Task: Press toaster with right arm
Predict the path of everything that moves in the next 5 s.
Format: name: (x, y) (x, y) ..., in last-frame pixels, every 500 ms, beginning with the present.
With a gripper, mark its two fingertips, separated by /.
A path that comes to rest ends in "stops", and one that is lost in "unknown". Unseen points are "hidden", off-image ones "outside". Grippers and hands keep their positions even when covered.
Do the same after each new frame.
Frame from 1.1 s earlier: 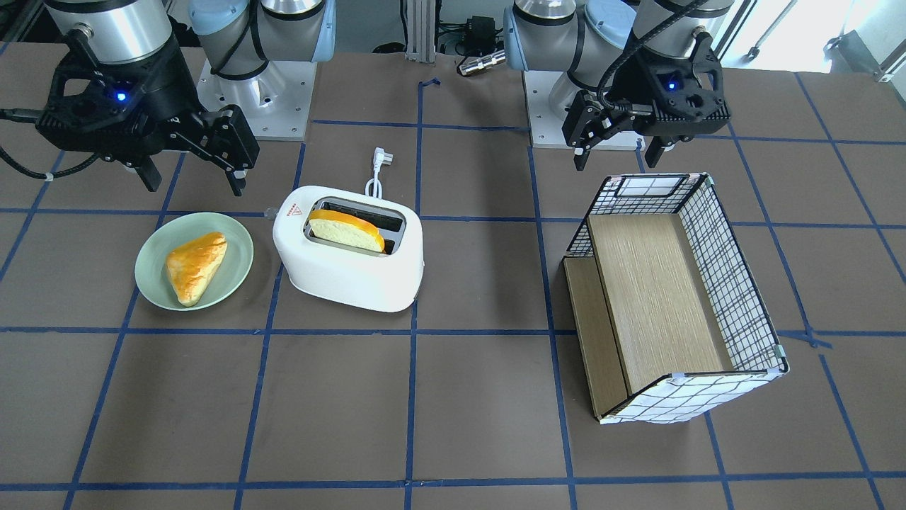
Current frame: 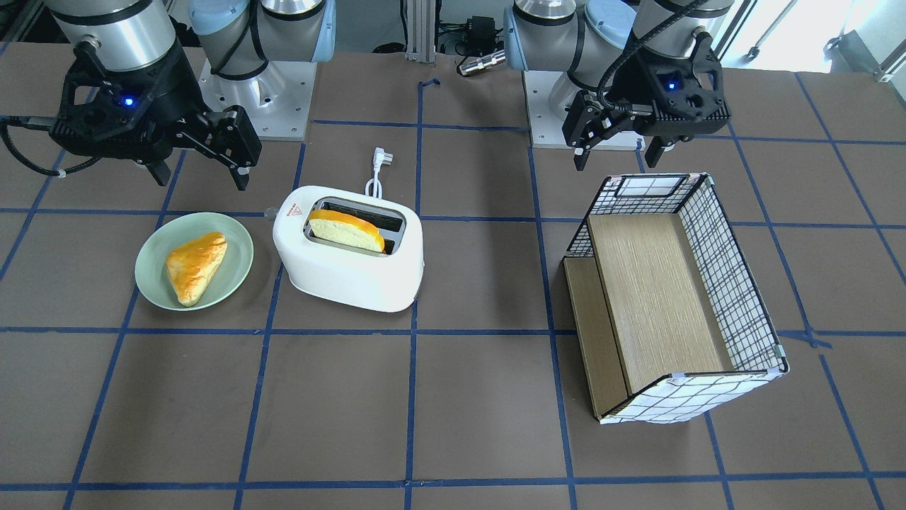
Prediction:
robot's right gripper: (243, 187)/(170, 182) (236, 178)/(213, 176) (239, 184)/(239, 184) (247, 193)/(247, 193) (258, 199)/(258, 199) (272, 201)/(272, 201) (274, 202)/(274, 202) (274, 211)/(274, 211) (274, 218)/(274, 218) (277, 225)/(277, 225) (278, 229)/(278, 229)

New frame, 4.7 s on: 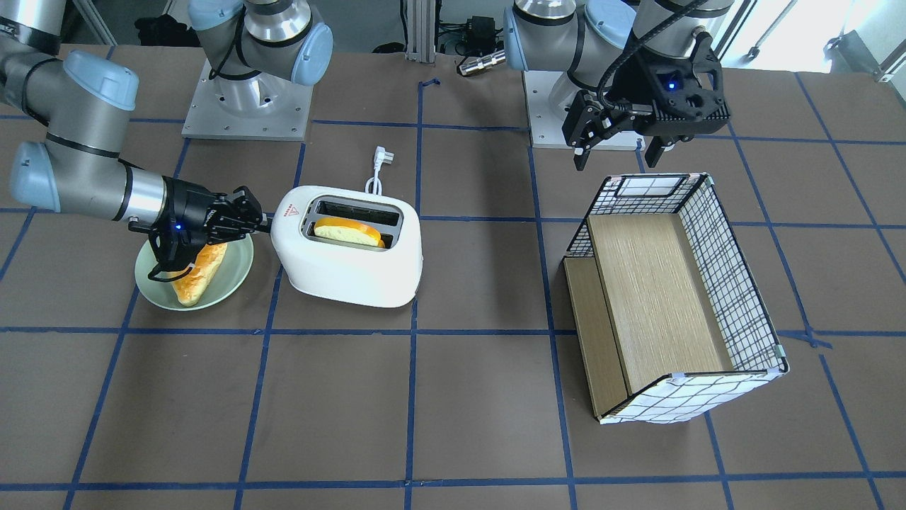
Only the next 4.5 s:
robot's right gripper: (277, 227)/(277, 227) (278, 229)/(277, 229) (268, 232)/(268, 232) (212, 229)/(212, 229) (144, 208)/(143, 208) (177, 198)/(176, 198) (199, 210)/(198, 210) (224, 219)/(166, 214) (229, 218)/(153, 212) (229, 218)/(153, 213)

